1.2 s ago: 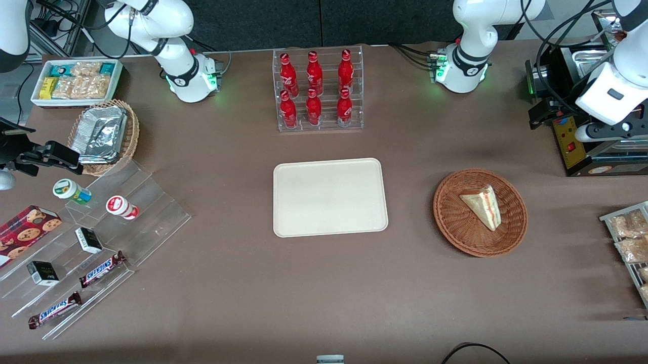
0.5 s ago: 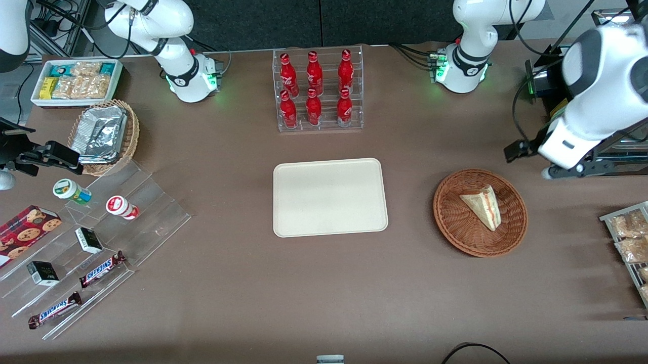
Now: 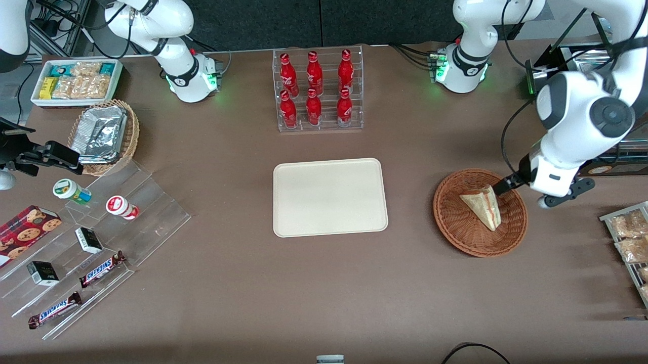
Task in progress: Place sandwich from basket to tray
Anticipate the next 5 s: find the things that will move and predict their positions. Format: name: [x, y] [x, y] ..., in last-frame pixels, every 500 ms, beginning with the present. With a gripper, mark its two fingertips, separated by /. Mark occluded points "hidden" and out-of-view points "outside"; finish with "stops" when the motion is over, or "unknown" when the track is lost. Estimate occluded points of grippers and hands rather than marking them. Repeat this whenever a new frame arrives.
wrapped triangular sandwich: [483, 206] [483, 206] [483, 206] [483, 205] [467, 206] [426, 204] [368, 200] [340, 197] [333, 196] stops
gripper: [498, 193]/[525, 180] [483, 209]/[504, 192] [475, 207]/[494, 192] [478, 201]/[485, 196] [479, 196]/[482, 193] [421, 188]/[426, 187] [362, 187]/[367, 186] [337, 184]/[341, 184] [332, 186]/[337, 186] [322, 189]/[344, 187] [323, 197]/[351, 198]

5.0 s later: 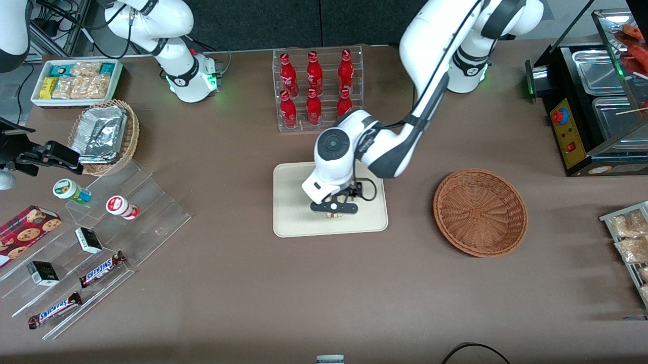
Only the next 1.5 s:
gripper: [324, 197]/[352, 199] [376, 209]/[407, 211] [428, 217]/[461, 217] [474, 208]/[508, 206]

